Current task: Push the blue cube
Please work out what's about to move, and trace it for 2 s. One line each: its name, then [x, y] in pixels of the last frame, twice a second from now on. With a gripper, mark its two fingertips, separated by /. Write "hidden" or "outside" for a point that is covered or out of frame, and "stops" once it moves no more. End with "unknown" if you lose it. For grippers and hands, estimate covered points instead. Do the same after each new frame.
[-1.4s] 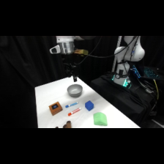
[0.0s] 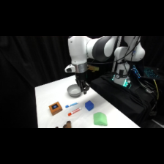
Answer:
black robot gripper: [85, 94]/[82, 91] [87, 98]/[86, 97] [90, 102]/[89, 101] [91, 104]/[90, 104] [91, 103]/[90, 102]

